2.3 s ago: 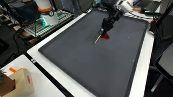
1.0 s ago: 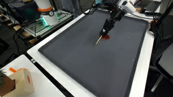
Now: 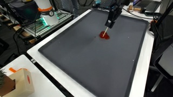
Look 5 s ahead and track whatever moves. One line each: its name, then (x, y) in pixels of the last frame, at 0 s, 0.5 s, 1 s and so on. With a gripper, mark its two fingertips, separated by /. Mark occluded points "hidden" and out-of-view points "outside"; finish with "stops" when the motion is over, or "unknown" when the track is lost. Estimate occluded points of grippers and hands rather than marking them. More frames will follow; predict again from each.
wooden stick: (106, 31) (111, 27) (112, 24) (112, 24) (111, 25) (112, 26) (113, 27) (112, 27) (112, 27) (112, 26) (112, 23)
gripper: (108, 27)/(108, 26) (112, 23)/(113, 22) (112, 21)/(113, 20) (111, 22)/(111, 21) (110, 25)/(111, 24) (111, 26)/(112, 25) (111, 26)/(112, 25) (110, 26)/(111, 25) (110, 26)/(111, 25) (111, 25)/(112, 24) (111, 22)/(111, 20)

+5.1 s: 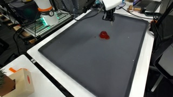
wooden stick: (112, 23) (106, 22) (102, 22) (102, 22) (102, 25) (102, 28) (102, 31) (102, 33) (102, 33) (103, 33) (104, 32)
gripper: (110, 21)/(111, 20) (104, 19)/(105, 18) (101, 19)/(102, 18) (101, 19)/(102, 18) (101, 22)/(102, 20) (100, 27)/(101, 25) (100, 29)/(100, 28) (99, 32)/(99, 30) (100, 32)/(100, 31) (100, 32)/(101, 31) (102, 31)/(103, 29)

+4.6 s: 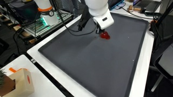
wooden stick: (103, 33) (104, 32) (104, 29) (105, 27) (104, 27) (103, 30) (102, 35) (101, 38) (100, 40) (101, 42) (102, 42)
gripper: (101, 32)/(101, 31) (103, 30)/(103, 29) (103, 28)/(103, 26) (104, 23)/(105, 22) (103, 23)/(104, 22) (103, 25)/(104, 25) (103, 29)/(104, 29) (103, 33)/(104, 33) (102, 35)/(103, 36) (103, 37)/(104, 37) (104, 37)/(105, 38)

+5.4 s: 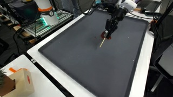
wooden stick: (103, 42) (105, 39) (108, 34) (111, 29) (113, 26) (113, 25) (113, 26) (112, 27) (112, 28) (112, 28) (113, 27)
gripper: (105, 37)/(106, 37) (107, 34)/(108, 34) (110, 31)/(111, 30) (112, 26)/(113, 25) (114, 22)/(115, 20) (113, 21)/(113, 19) (112, 23)/(113, 21) (113, 25)/(114, 23) stops

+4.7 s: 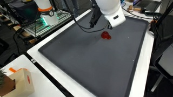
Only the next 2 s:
wooden stick: (112, 28) (113, 26) (111, 26) (110, 26) (109, 25)
gripper: (114, 26)/(114, 24) (112, 24)/(113, 23) (110, 24)/(110, 22) (109, 23)/(109, 22) (109, 22)/(109, 21)

